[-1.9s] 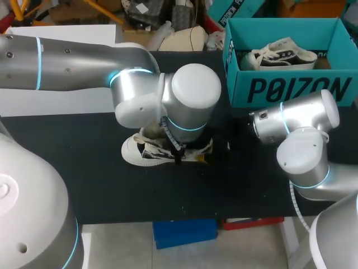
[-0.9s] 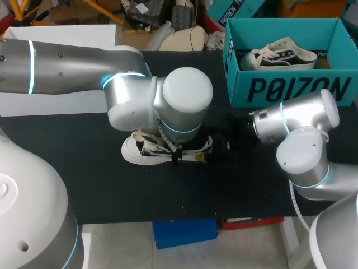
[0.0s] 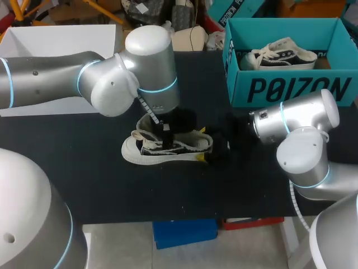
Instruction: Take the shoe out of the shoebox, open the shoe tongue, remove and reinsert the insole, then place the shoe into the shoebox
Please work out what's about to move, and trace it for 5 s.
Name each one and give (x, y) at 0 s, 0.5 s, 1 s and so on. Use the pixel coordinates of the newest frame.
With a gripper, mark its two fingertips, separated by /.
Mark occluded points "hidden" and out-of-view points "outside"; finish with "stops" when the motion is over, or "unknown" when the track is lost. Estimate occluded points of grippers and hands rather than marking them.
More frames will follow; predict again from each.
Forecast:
blue and white insole: (169, 149) (171, 146) (171, 146) (171, 146) (171, 146) (172, 147) (176, 145) (193, 133) (194, 122) (191, 120) (190, 111)
robot's left gripper: (174, 152)/(173, 153) (171, 144)/(171, 144) (175, 150)/(175, 150) (178, 141)/(174, 158) (184, 141)/(181, 154) (194, 138)/(192, 150) (199, 142)/(199, 145) (211, 129)/(211, 132) (212, 114)/(212, 117) (206, 112)/(205, 115) (196, 88)/(196, 90)

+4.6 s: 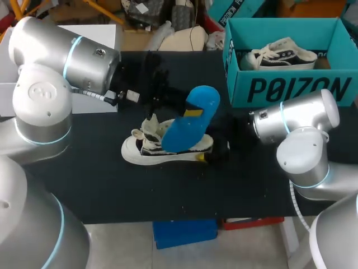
blue and white insole: (191, 120) (190, 108) (195, 106) (207, 99) (213, 91) stops
robot's left gripper: (204, 107)/(203, 110) (195, 83)/(195, 84) (195, 84)/(194, 86) (206, 69)/(205, 70) (216, 53)/(215, 54) (213, 54)/(212, 55) stops
robot's right gripper: (195, 157)/(196, 138) (195, 157)/(196, 138) (195, 157)/(196, 138) (195, 157)/(196, 138) (195, 157)/(196, 138) (197, 162)/(198, 140) (199, 158)/(199, 138) (198, 158)/(200, 138) (194, 159)/(194, 138) (191, 160)/(191, 139) (189, 160)/(189, 139)

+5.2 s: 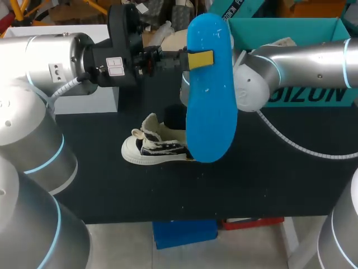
robot's right gripper: (187, 159)/(186, 138) (189, 158)/(189, 136) (192, 157)/(194, 136) (194, 157)/(195, 136) (193, 158)/(194, 137) (194, 160)/(194, 139) (202, 151)/(202, 130) (193, 136)/(191, 116) (182, 134)/(179, 116) (181, 142)/(180, 127) (179, 141)/(179, 136)

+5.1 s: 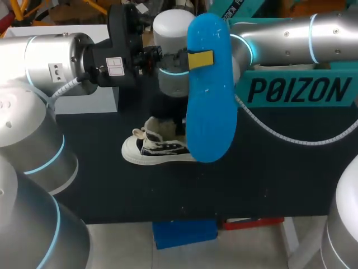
black and white sneaker: (167, 144) (168, 144) (172, 133) (180, 119) (184, 107) (184, 112) (184, 122) (182, 130) stops
robot's right gripper: (179, 139)/(179, 137) (180, 138)/(180, 138) (183, 131)/(183, 130) (197, 116)/(197, 115) (197, 109)/(197, 109) (194, 120)/(195, 120) (197, 131)/(198, 131) (194, 140)/(195, 140) (181, 131)/(197, 130) (178, 120)/(204, 120) (184, 116)/(206, 120)

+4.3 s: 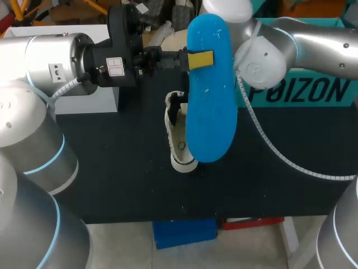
blue and white insole: (211, 90) (211, 90) (211, 90) (211, 90) (211, 91) (210, 93) (208, 98) (205, 112) (203, 129) (201, 145) (202, 154)
robot's left gripper: (212, 54)/(212, 56) (212, 54)/(212, 56) (212, 54)/(212, 56) (212, 54)/(212, 56) (212, 54)/(212, 56) (212, 54)/(212, 56) (206, 78)/(205, 81) (207, 88)/(207, 91) (214, 109)/(214, 113) (204, 142)/(203, 146) (209, 156)/(209, 160)
robot's right gripper: (174, 124)/(200, 122) (182, 119)/(206, 122) (190, 108)/(208, 116) (197, 103)/(212, 114) (202, 93)/(211, 109) (206, 89)/(211, 106) stops

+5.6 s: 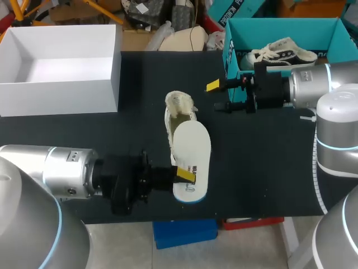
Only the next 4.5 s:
blue and white insole: (191, 161) (195, 166) (190, 164) (185, 140) (187, 121) (191, 114) stops
robot's left gripper: (194, 179)/(194, 182) (202, 189)/(202, 191) (192, 194)/(192, 196) (189, 164)/(189, 165) (195, 136)/(194, 137) (196, 133)/(196, 135) stops
robot's right gripper: (206, 89)/(212, 106) (206, 89)/(212, 106) (206, 89)/(212, 106) (206, 89)/(212, 106) (206, 89)/(212, 106) (206, 89)/(212, 106) (207, 92)/(212, 108) (206, 89)/(207, 108) (194, 101)/(194, 112) (189, 106)/(189, 111)

